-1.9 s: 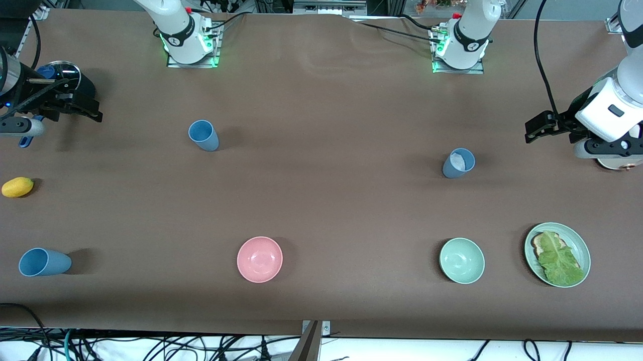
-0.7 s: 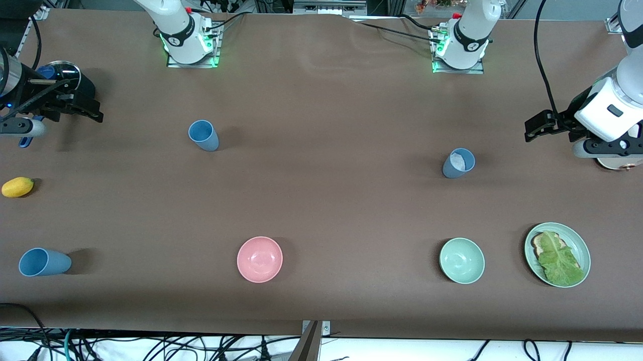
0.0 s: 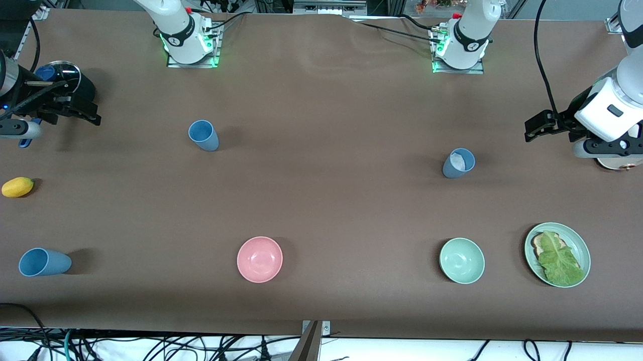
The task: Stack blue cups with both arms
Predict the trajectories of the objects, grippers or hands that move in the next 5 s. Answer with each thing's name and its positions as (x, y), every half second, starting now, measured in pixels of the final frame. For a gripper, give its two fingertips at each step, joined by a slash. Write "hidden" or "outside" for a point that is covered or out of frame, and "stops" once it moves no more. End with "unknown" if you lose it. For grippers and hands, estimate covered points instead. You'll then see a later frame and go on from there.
blue cup with white inside: (458, 163) (458, 163) (458, 163) (458, 163) (458, 163) (458, 163) (458, 163) (458, 163) (458, 163) (447, 163) (388, 158)
robot's left gripper: (528, 137)/(568, 137) (527, 136)/(567, 136) (526, 135)/(566, 135) (526, 135)/(566, 135) (522, 135)/(561, 135) (496, 145)/(530, 147) (472, 160)/(501, 163) (467, 160)/(483, 161) (470, 161)/(471, 161) (460, 163)/(461, 163) (396, 155)/(397, 155)

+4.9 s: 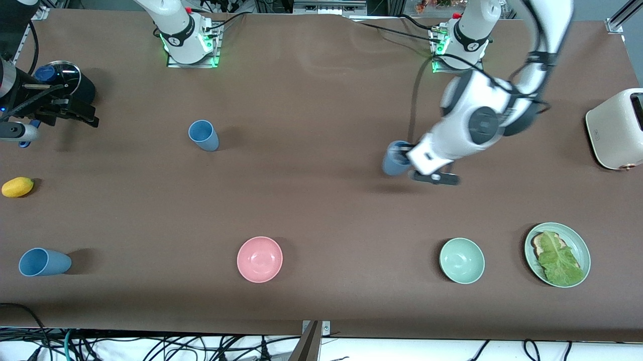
blue cup with white inside: (397, 158) (340, 154) stops
robot's left gripper: (408, 156)/(408, 156) (350, 150)/(350, 150) (349, 151)/(350, 151) (342, 150)/(361, 148) (378, 150)/(410, 147) (446, 143)/(483, 141) (515, 141)/(554, 141) (529, 122)/(570, 121) (532, 121)/(573, 120) (531, 121)/(572, 120) (527, 126)/(568, 125)
robot's right gripper: (57, 122)/(96, 124) (57, 123)/(96, 124) (56, 123)/(95, 124) (56, 123)/(95, 124) (56, 123)/(95, 125) (64, 129)/(103, 130) (101, 136)/(138, 127) (119, 138)/(152, 130) (142, 137)/(171, 130) (155, 137)/(181, 131) (164, 142)/(190, 136)

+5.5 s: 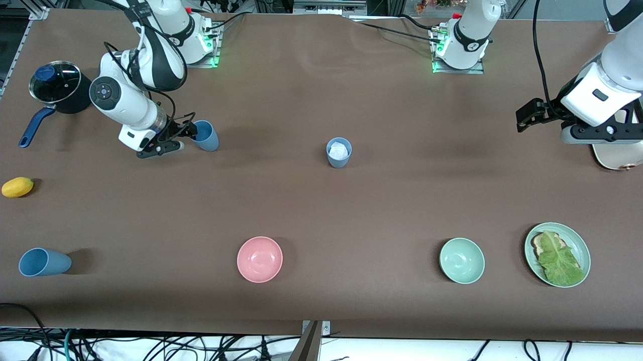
blue cup: (204, 135) (204, 136) (204, 138) (204, 139) (213, 144) (254, 141) (309, 139) (326, 142) (339, 147) stops
robot's right gripper: (170, 143)/(193, 138) (181, 142)/(195, 139) (187, 141)/(194, 139) (190, 140)/(191, 140) (194, 146)/(195, 146) (235, 142)/(236, 141) (295, 137)/(296, 137) (322, 141)/(324, 141) stops

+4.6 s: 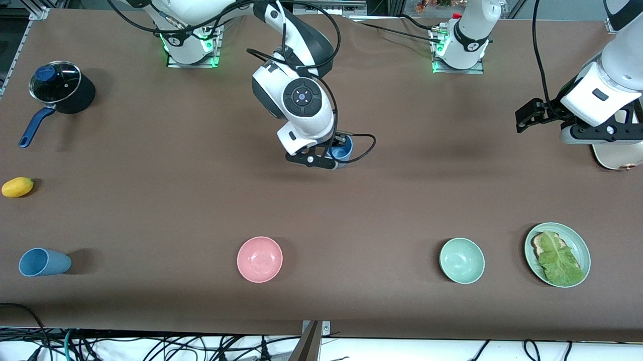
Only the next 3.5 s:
robot's right gripper: (325, 145)/(327, 145) (323, 142)/(324, 143) (324, 138)/(325, 139) (322, 138)/(330, 140) (305, 141)/(335, 147) (224, 152)/(257, 154) (126, 144)/(161, 144) (109, 137)/(144, 136)

